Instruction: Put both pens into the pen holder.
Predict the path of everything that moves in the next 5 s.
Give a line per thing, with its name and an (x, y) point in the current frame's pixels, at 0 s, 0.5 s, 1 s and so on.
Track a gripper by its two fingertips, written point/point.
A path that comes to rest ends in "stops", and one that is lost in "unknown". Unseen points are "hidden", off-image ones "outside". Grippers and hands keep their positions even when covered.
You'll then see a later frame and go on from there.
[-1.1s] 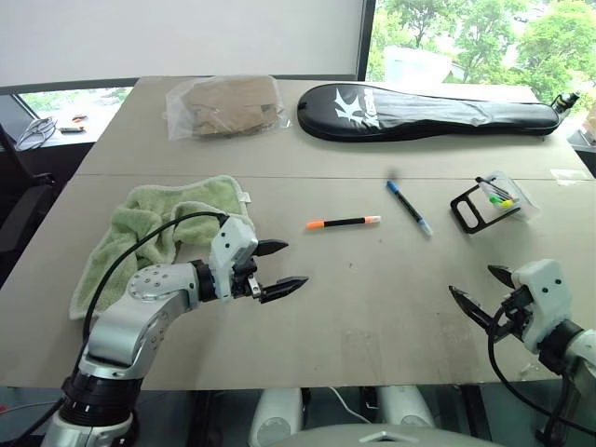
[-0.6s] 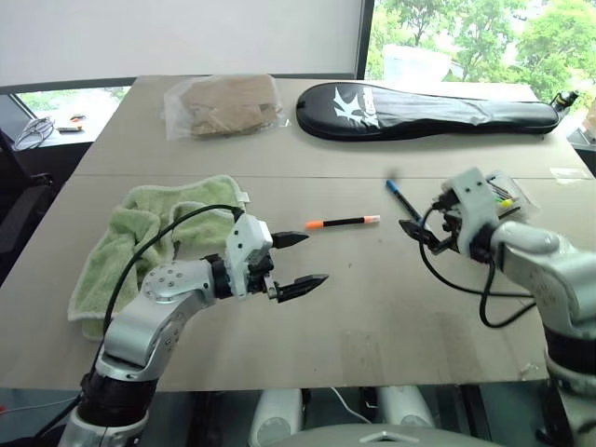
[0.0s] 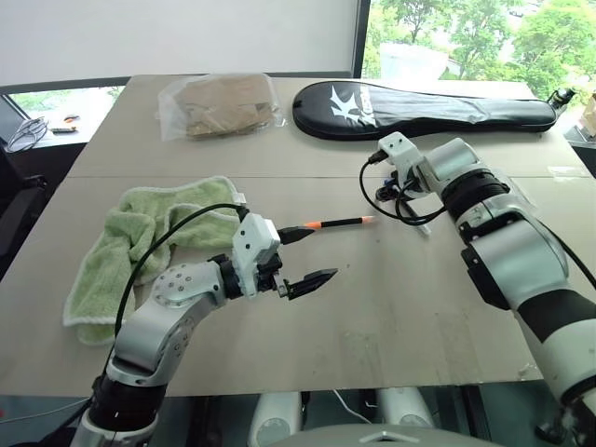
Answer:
blue-capped pen: (409, 208) (434, 183) (467, 152) (490, 137) (497, 164) (503, 190) (507, 192) (511, 193) (517, 195) (516, 195) (510, 192)
orange-capped pen: (343, 222) (343, 222) (343, 222) (343, 222) (343, 222) (344, 222) (348, 222) (352, 222) (356, 222) (375, 215) (392, 212)
left gripper: (316, 230)/(338, 269) (326, 217)/(348, 257) (339, 201)/(360, 242) (349, 188)/(370, 229) (344, 186)/(368, 227) (337, 189)/(358, 227) (332, 196)/(344, 233) (327, 204)/(330, 239) (333, 212)/(332, 241) (352, 216)/(352, 229) (365, 220)/(367, 227)
right gripper: (377, 197)/(399, 186) (414, 162)/(424, 156) (455, 123)/(465, 119) (480, 105)/(491, 102) (480, 143)/(496, 134) (472, 182)/(512, 156) (446, 232)/(485, 203) (420, 282)/(457, 249) (404, 304)/(442, 270) (399, 266)/(436, 248) (399, 210)/(421, 212)

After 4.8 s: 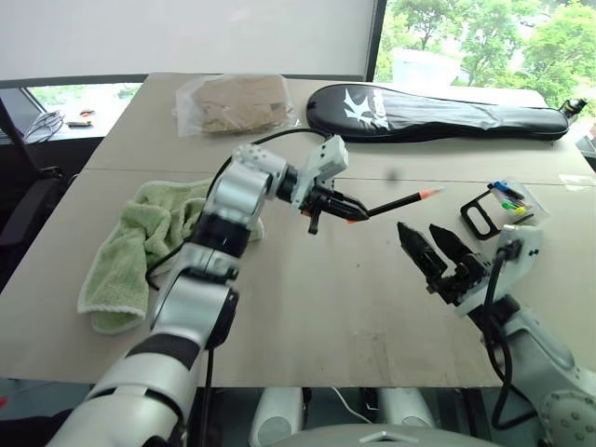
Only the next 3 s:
orange-capped pen: (395, 205) (387, 222) (437, 208) (509, 177) (541, 169) hidden (515, 202)
left gripper: (368, 212)/(369, 219) (361, 231)/(363, 238) (371, 198)/(377, 226) (381, 186)/(391, 221) (387, 188)/(399, 222) (383, 180)/(399, 211) (340, 199)/(357, 224)
right gripper: (398, 222)/(430, 224) (400, 194)/(406, 194) (446, 186)/(452, 184) (508, 159)/(514, 157) (525, 158)/(538, 156) (484, 199)/(519, 177) (463, 220)/(517, 201)

